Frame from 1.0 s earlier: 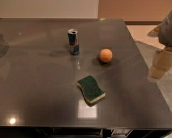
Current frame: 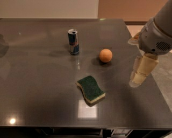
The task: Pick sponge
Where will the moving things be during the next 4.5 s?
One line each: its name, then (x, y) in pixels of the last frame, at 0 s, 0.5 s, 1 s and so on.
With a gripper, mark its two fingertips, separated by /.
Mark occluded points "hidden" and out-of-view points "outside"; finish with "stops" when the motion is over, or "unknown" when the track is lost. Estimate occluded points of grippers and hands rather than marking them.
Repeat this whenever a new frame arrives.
green and yellow sponge: (91, 89) (91, 89) (91, 89) (91, 89) (90, 90) (90, 89) (93, 84) (96, 76) (96, 67) (96, 63)
robot gripper: (133, 85)/(129, 42) (119, 94)/(116, 55) (105, 104)/(103, 67) (95, 109)/(94, 76) (93, 106)/(92, 80) (92, 103)/(91, 81) (96, 97)/(93, 75) (100, 88)/(96, 66) (103, 80)/(96, 57) (104, 76)/(96, 52)

